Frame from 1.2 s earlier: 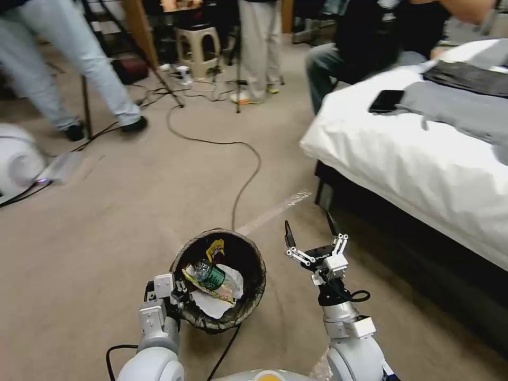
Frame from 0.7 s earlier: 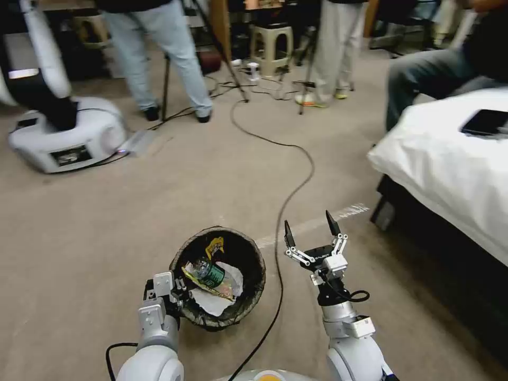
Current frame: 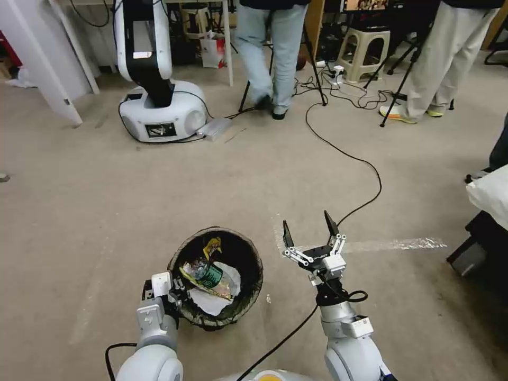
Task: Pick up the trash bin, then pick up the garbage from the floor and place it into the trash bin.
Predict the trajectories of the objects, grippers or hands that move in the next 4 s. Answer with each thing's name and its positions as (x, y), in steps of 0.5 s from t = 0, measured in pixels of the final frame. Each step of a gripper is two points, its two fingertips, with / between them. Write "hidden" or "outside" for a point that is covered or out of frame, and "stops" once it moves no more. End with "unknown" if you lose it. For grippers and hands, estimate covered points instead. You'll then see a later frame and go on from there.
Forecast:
black lined trash bin with garbage: (216, 279) (218, 291) (218, 289) (219, 280) (219, 272) (219, 265) stops
robot's left gripper: (174, 269)/(174, 269) (175, 281)/(175, 281) (178, 283)/(178, 282) (181, 283)/(181, 283) (181, 277)/(192, 273) (172, 275)/(200, 264) (159, 259)/(193, 250) (151, 247)/(191, 246) (154, 248)/(194, 247)
robot's right gripper: (324, 213)/(285, 223) (323, 214)/(285, 225) (320, 219)/(282, 230) (316, 222)/(278, 234) (309, 226)/(270, 240) (304, 230)/(266, 245) (310, 226)/(271, 238) (334, 225)/(294, 227) (333, 226)/(293, 228)

